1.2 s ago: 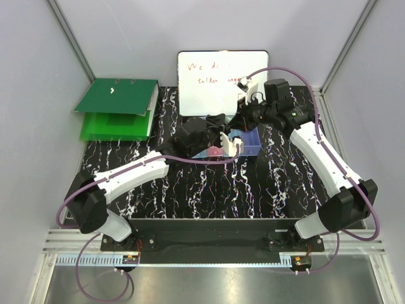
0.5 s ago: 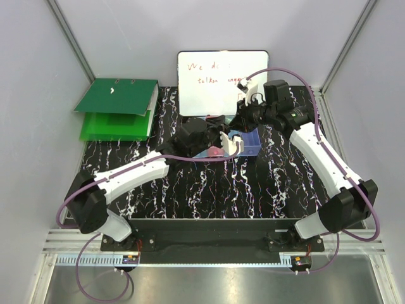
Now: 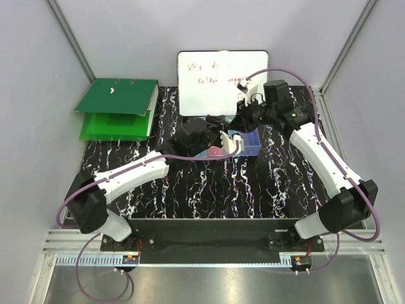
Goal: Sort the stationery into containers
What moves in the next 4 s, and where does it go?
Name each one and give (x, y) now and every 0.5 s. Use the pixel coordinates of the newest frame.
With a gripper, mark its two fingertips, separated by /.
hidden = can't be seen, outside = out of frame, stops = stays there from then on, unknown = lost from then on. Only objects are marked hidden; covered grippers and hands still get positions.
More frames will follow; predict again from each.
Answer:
light green highlighter: (229, 121) (231, 119) (242, 121) hidden hidden (228, 136) (227, 139) stops
robot's left gripper: (224, 116)/(226, 125) (212, 113)/(217, 136) (182, 114)/(193, 135) (174, 116)/(185, 137) (171, 114)/(182, 135) (168, 114)/(179, 135) (167, 112)/(179, 133) (151, 113)/(171, 131) (120, 131)/(147, 141)
robot's right gripper: (230, 126)/(231, 125) (234, 123)/(235, 123) (246, 128)/(247, 128) (237, 129)/(238, 129) (230, 129)/(231, 129) (226, 130)/(229, 128) (224, 131)/(232, 127) (232, 101)/(253, 89) (260, 132)/(283, 119)

